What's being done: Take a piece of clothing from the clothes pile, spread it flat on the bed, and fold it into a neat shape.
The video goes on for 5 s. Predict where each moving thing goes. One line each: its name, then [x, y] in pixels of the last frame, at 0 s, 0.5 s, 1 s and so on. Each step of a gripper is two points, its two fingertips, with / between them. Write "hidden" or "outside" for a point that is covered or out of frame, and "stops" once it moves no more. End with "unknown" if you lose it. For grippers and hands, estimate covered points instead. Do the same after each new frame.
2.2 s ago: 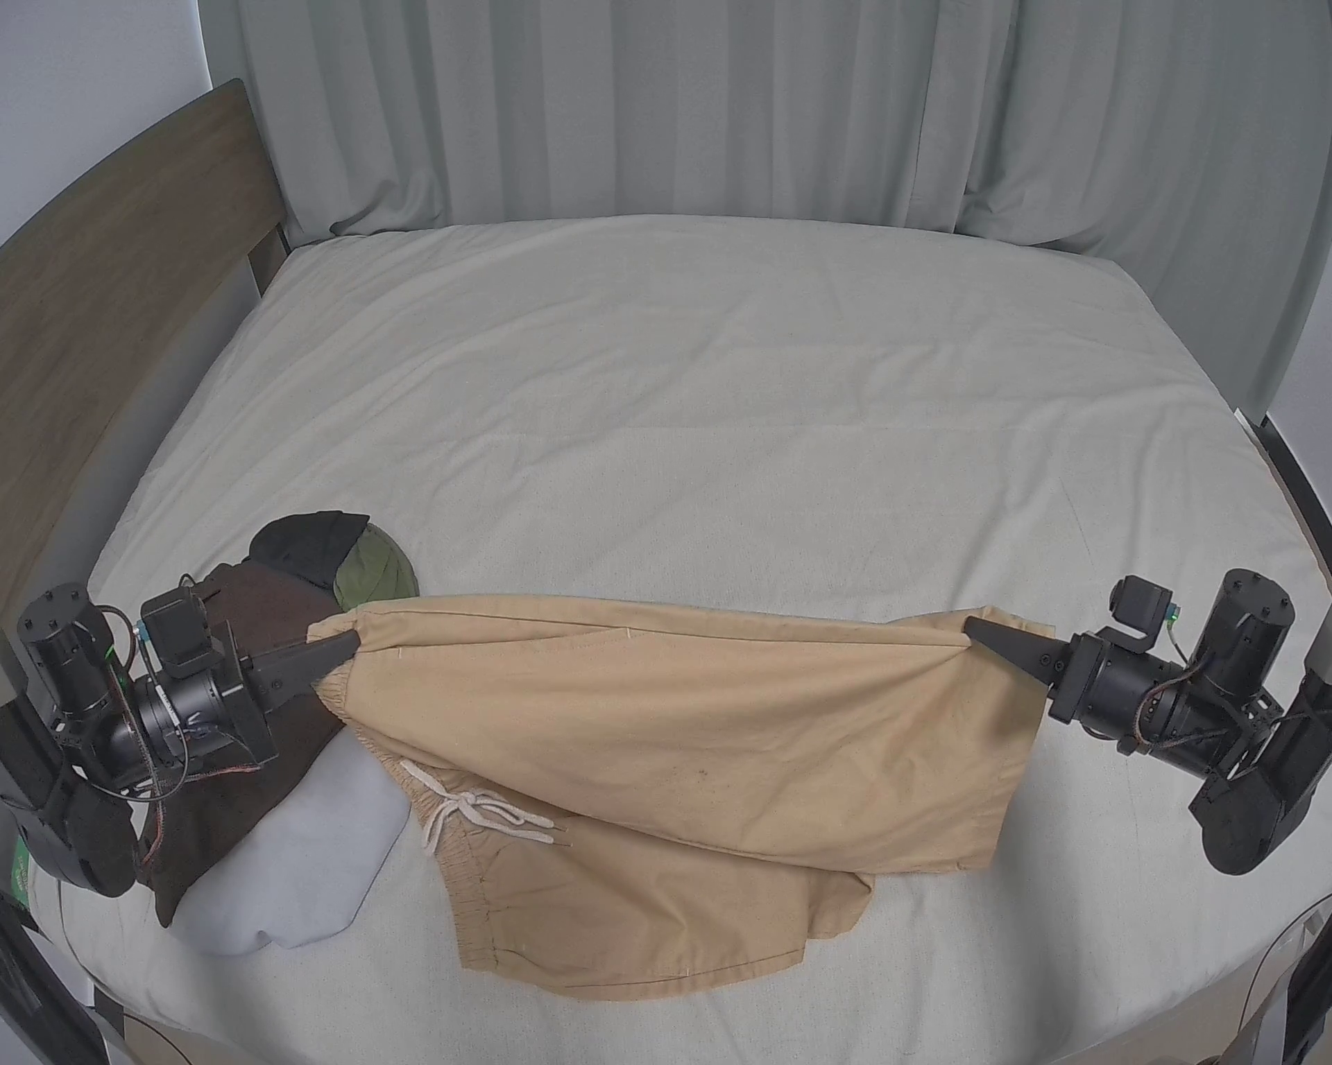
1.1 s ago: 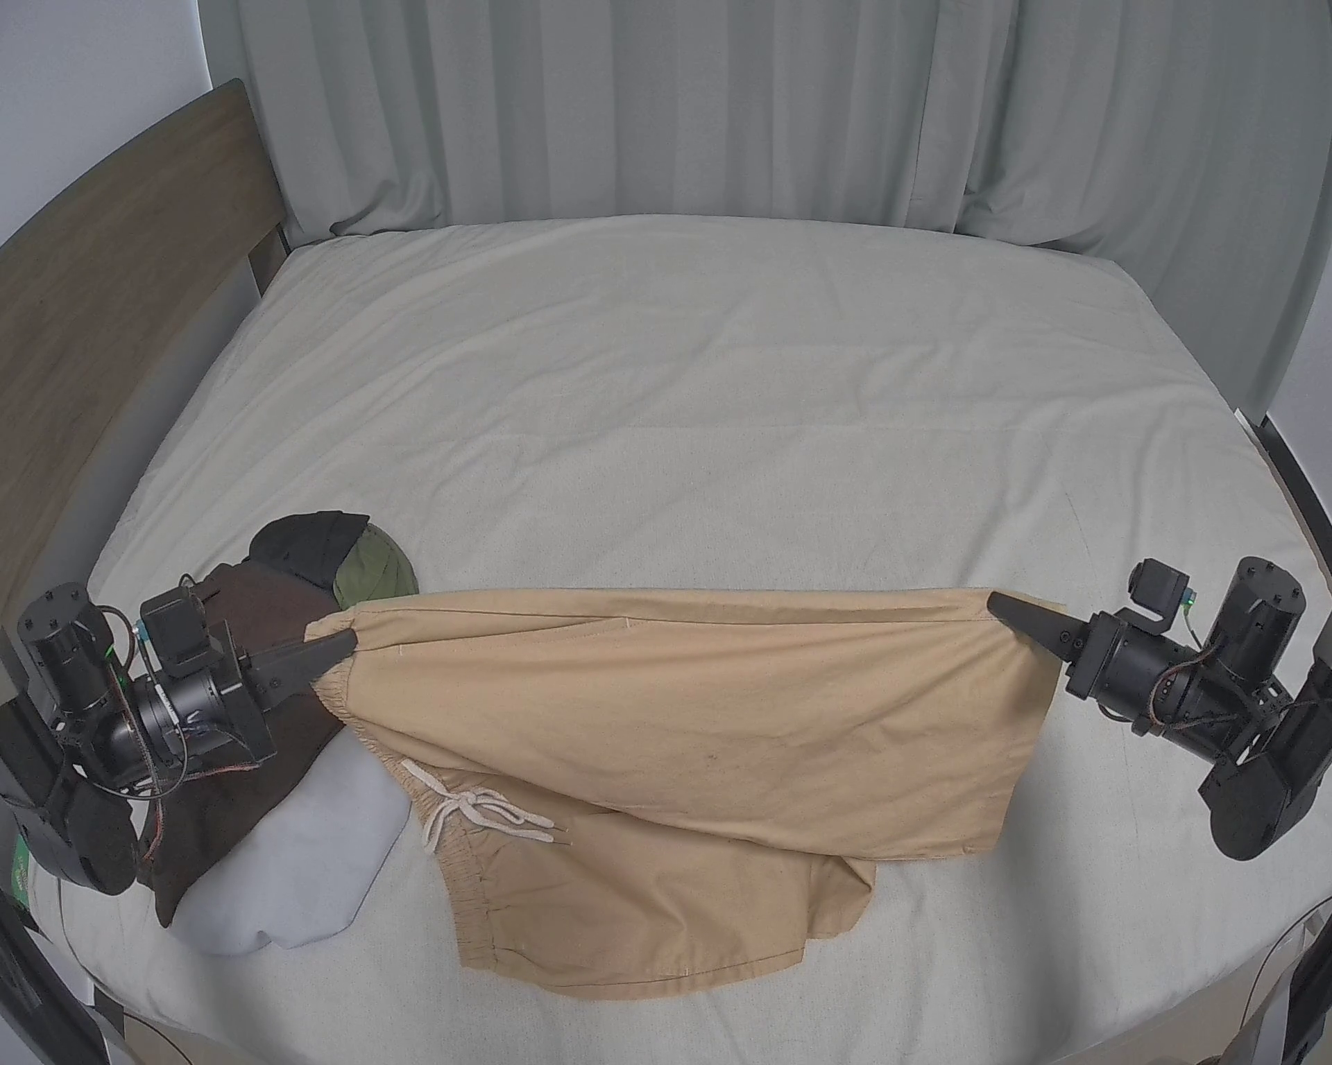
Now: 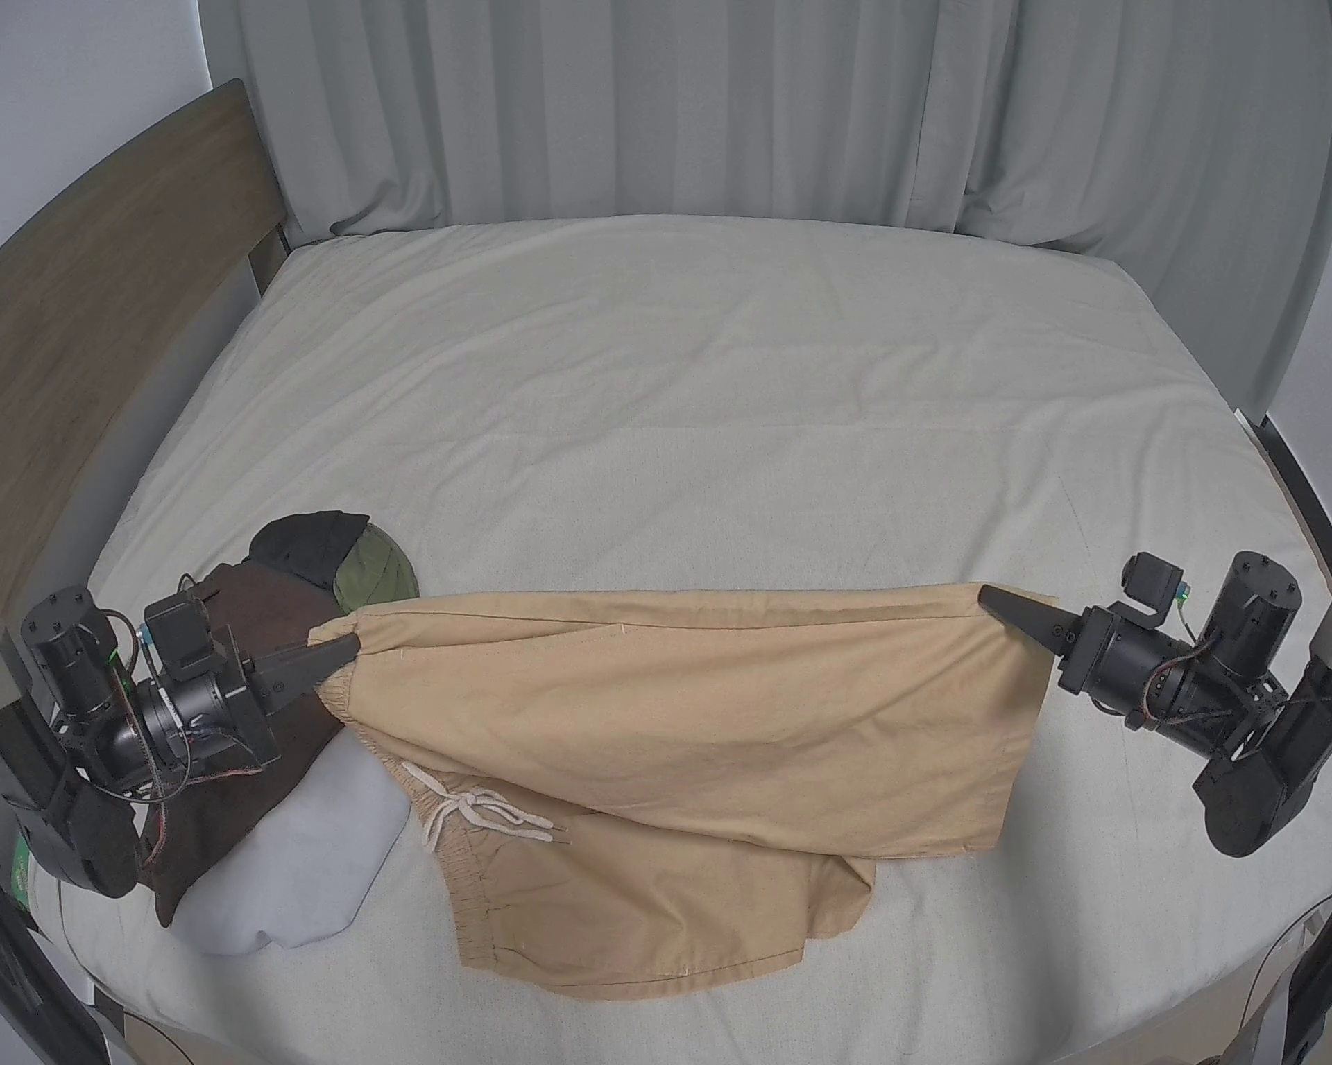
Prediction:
tan drawstring shorts: [683, 755] [680, 732] [676, 711] [674, 700] [672, 697] [672, 698] [672, 700] [672, 701] [671, 713] [668, 732] [668, 732]
robot's left gripper: [352, 640]/[354, 643] [351, 603]/[354, 604] [365, 576]/[367, 577] [387, 557]/[390, 557] [402, 555]/[405, 555] [416, 553]/[420, 553] [426, 550]/[429, 549] [433, 551]/[435, 550] [421, 556]/[469, 533] [417, 583]/[468, 562] [389, 593]/[438, 608]
robot's right gripper: [985, 589]/[987, 589] [975, 543]/[976, 543] [960, 503]/[962, 503] [944, 484]/[946, 485] [935, 476]/[937, 476] [924, 476]/[926, 477] [913, 481]/[914, 482] [909, 481]/[911, 482] [893, 476]/[927, 484] [898, 531]/[936, 542] [916, 616]/[959, 610]

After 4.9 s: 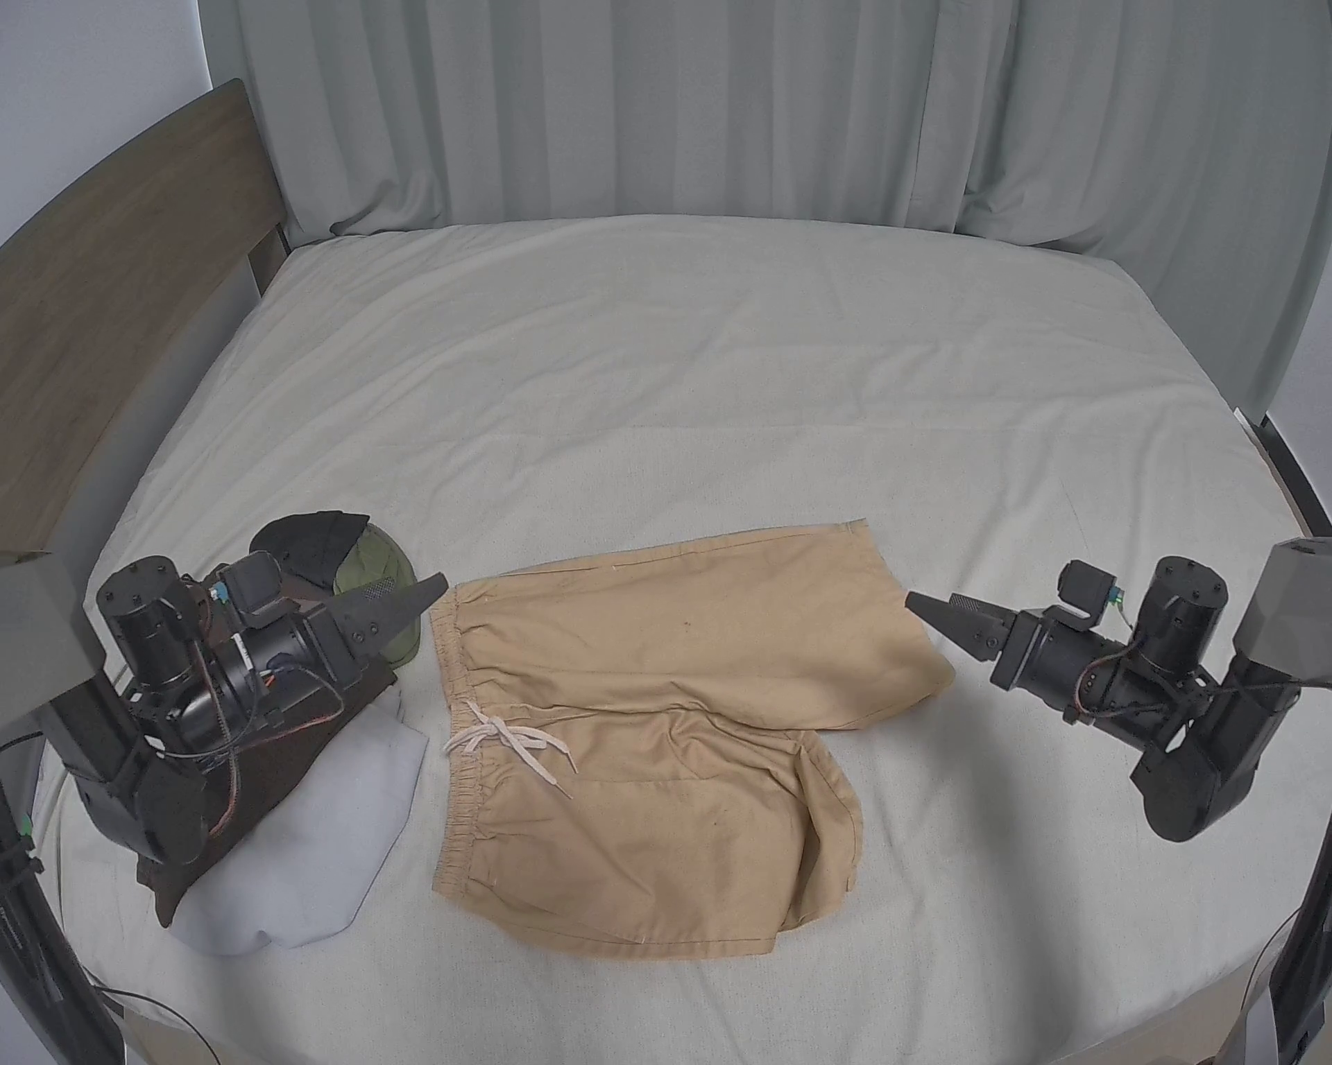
robot's left gripper: [393, 586]/[442, 586] [372, 617]/[420, 657] [378, 619]/[429, 714] [384, 641]/[431, 741] [386, 645]/[433, 745] [388, 650]/[435, 748] stops
robot's right gripper: [912, 596]/[954, 596] [919, 663]/[962, 651] [919, 686]/[961, 675] [898, 737]/[941, 727] [867, 799]/[913, 790] [839, 830]/[886, 829] [812, 857]/[860, 854] [798, 878]/[847, 870] [814, 879]/[852, 866] [811, 875]/[849, 863] [830, 871]/[834, 870]

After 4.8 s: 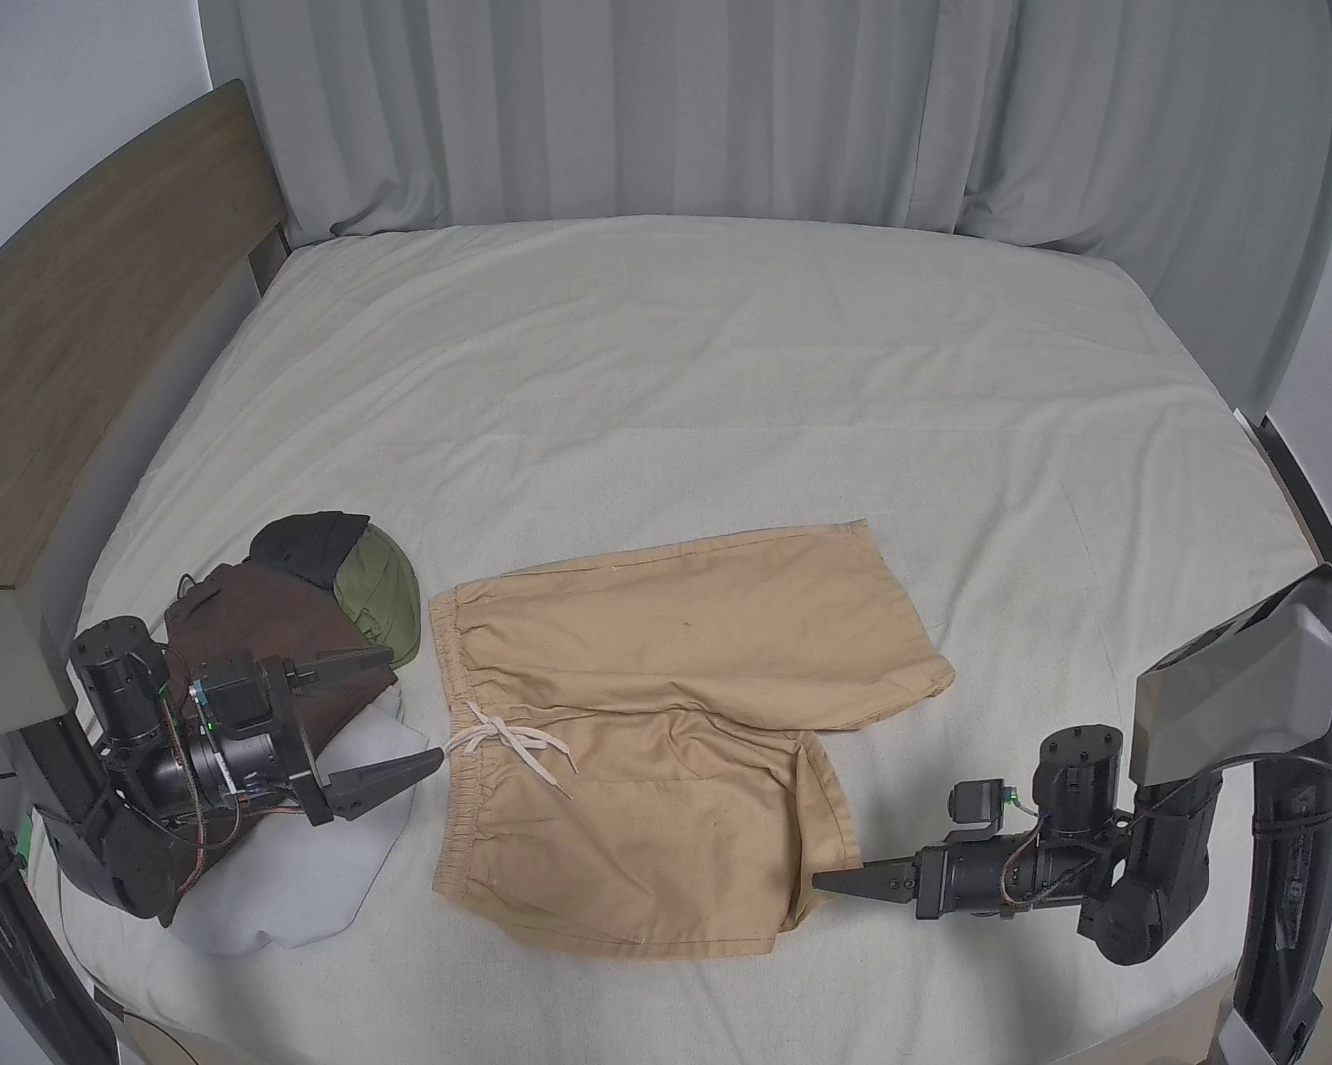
robot's right gripper: [816, 875]/[844, 866] [836, 866]/[838, 866] [884, 821]/[886, 820] [913, 790]/[915, 790] [943, 756]/[945, 756] [962, 698]/[965, 698] [951, 692]/[954, 692] [927, 711]/[978, 711] [915, 721]/[963, 723] [939, 715]/[942, 715] [950, 675]/[953, 676]

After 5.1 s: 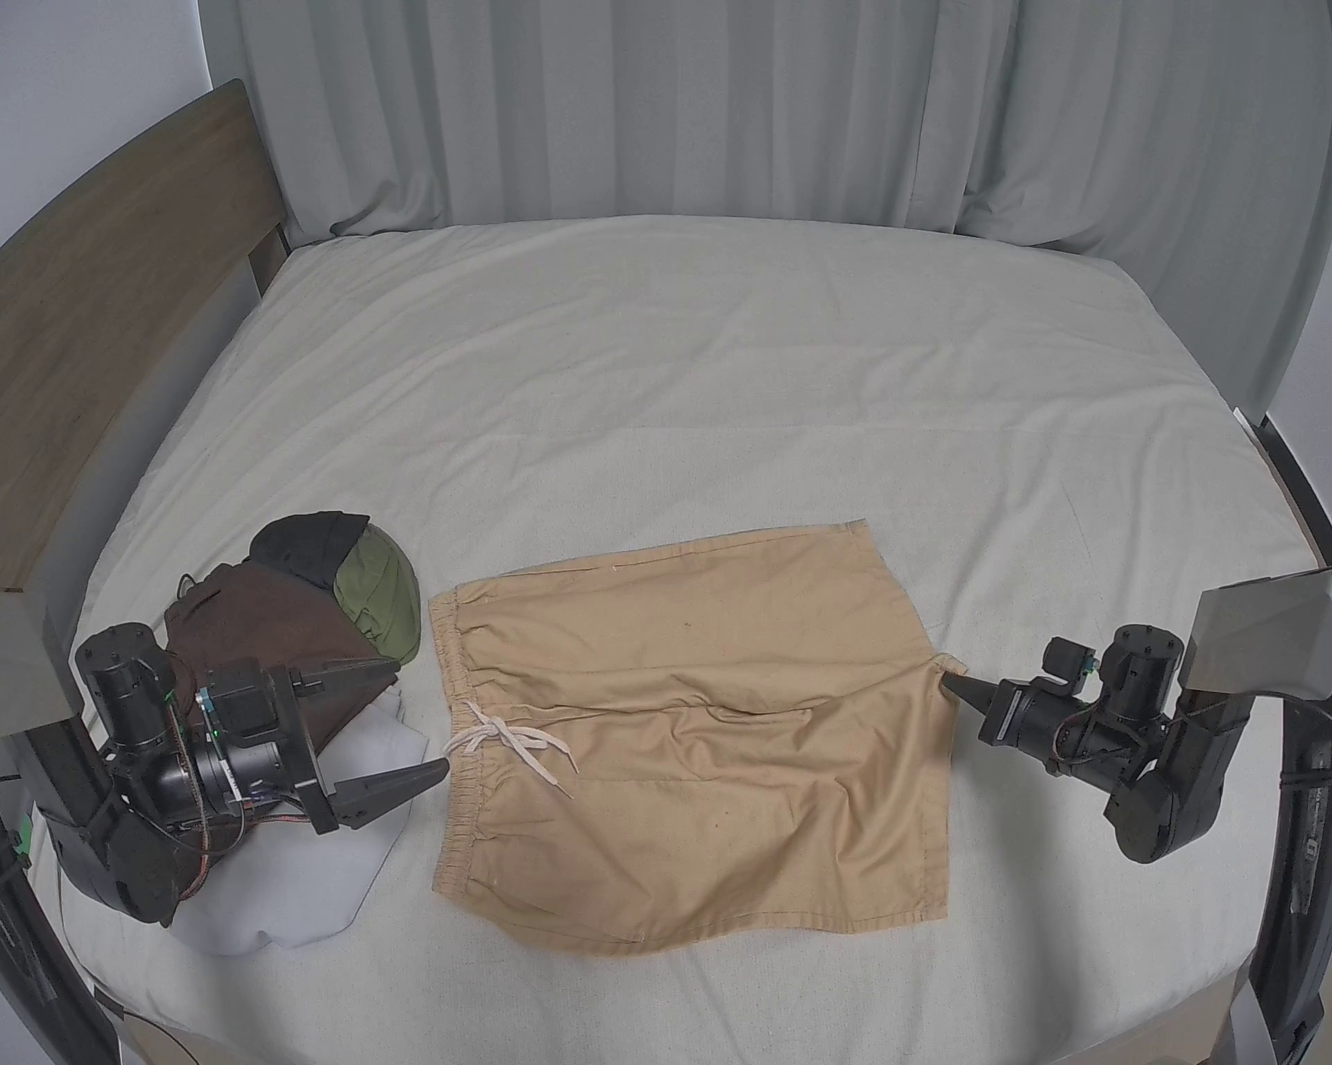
robot's left gripper: [398, 668]/[443, 765] [398, 669]/[444, 766] [399, 676]/[444, 771] [400, 693]/[445, 784] [401, 701]/[446, 789] [397, 698]/[446, 784] [390, 697]/[443, 778] [391, 697]/[444, 779] [394, 706]/[446, 785] [387, 729]/[438, 799] [390, 787]/[438, 836]
robot's right gripper: [947, 674]/[949, 674] [926, 685]/[962, 687] [919, 784]/[968, 766] [911, 845]/[960, 824] [903, 885]/[953, 859] [890, 903]/[941, 875] [887, 907]/[938, 879] [888, 909]/[929, 886] [923, 895]/[926, 894] [950, 906]/[953, 904] [950, 906]/[953, 905]

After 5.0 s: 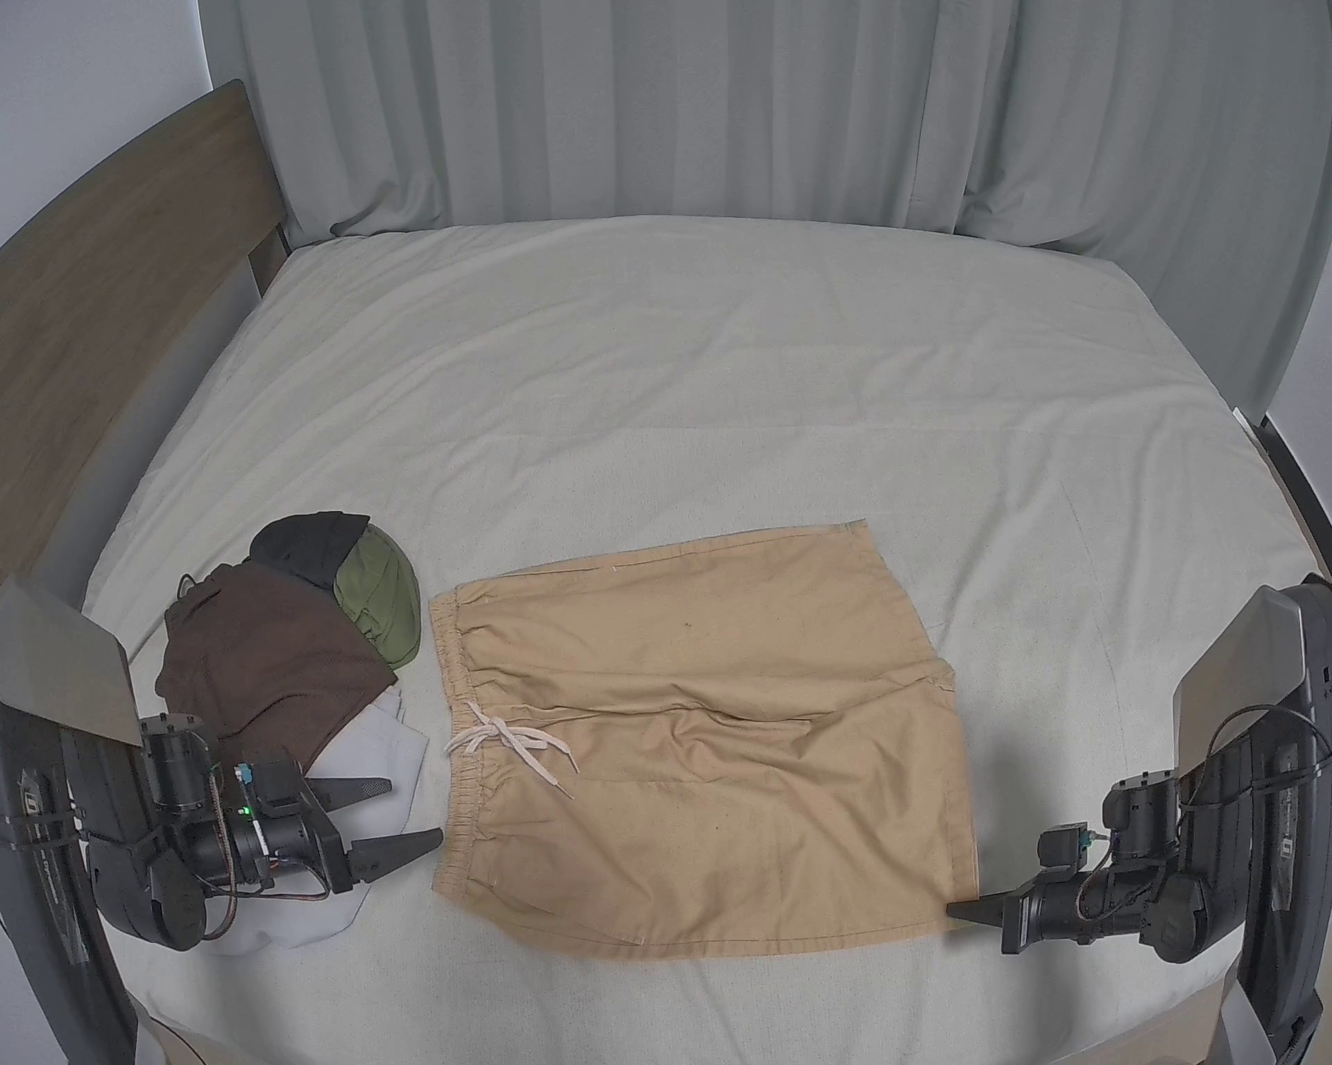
robot's left gripper: [390, 787]/[438, 836] [404, 837]/[450, 875] [425, 873]/[468, 889] [444, 875]/[489, 887] [466, 879]/[470, 880] [463, 884]/[467, 885] [451, 913]/[454, 914] [449, 924]/[453, 926] [440, 919]/[465, 934] [432, 912]/[480, 941] [453, 914]/[459, 918]
robot's right gripper: [950, 906]/[953, 905] [949, 907]/[951, 905] [949, 905]/[951, 904] [948, 905]/[951, 903] [948, 906]/[951, 904] [948, 907]/[951, 905] [956, 917]/[959, 915] [959, 925]/[961, 924] [954, 929]/[970, 919] [932, 941]/[984, 910] [932, 939]/[983, 908]

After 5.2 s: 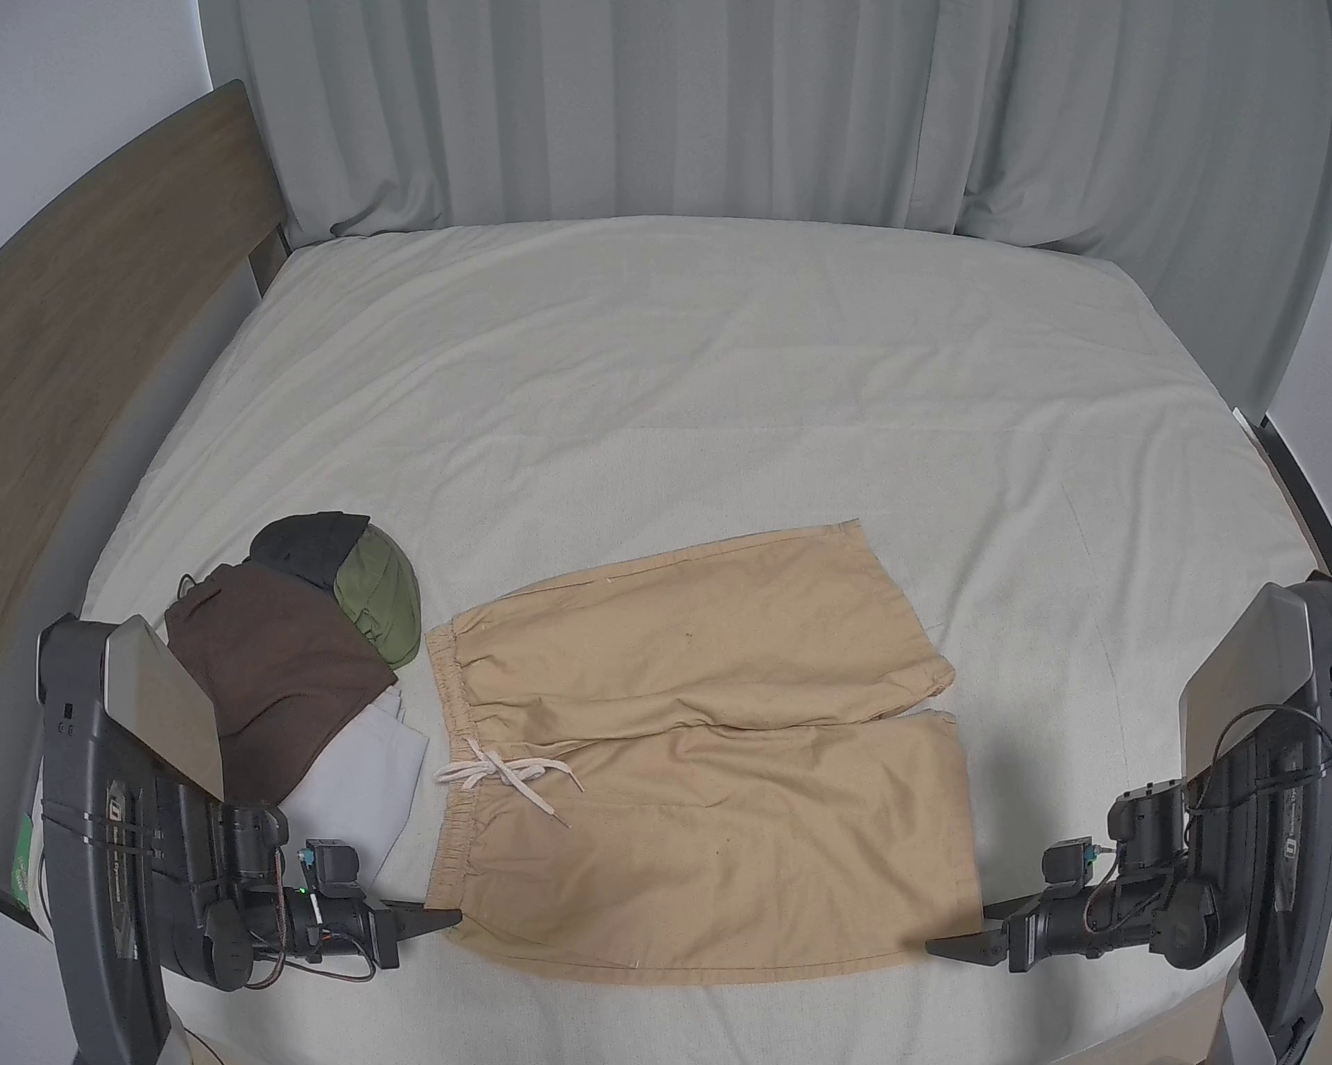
tan drawstring shorts: [699, 766] [699, 766] [699, 768] [699, 768] [699, 766] [698, 761] [696, 754] [693, 742] [691, 731] [691, 725] [691, 720]
robot's left gripper: [454, 915]/[458, 917] [455, 915]/[459, 918] [452, 922]/[456, 924] [448, 926]/[451, 929] [451, 909]/[455, 912] [454, 888]/[457, 890] [455, 877]/[459, 879] [451, 844]/[455, 846] [448, 821]/[451, 823] [447, 814]/[450, 815] [445, 802]/[448, 803]
robot's right gripper: [929, 942]/[980, 911] [938, 939]/[968, 921] [954, 936]/[956, 934] [959, 932]/[962, 930] [957, 907]/[959, 906] [959, 882]/[961, 880] [959, 844]/[961, 842] [963, 803]/[966, 802] [967, 781]/[970, 779] [971, 768]/[974, 767] [972, 759]/[974, 758]

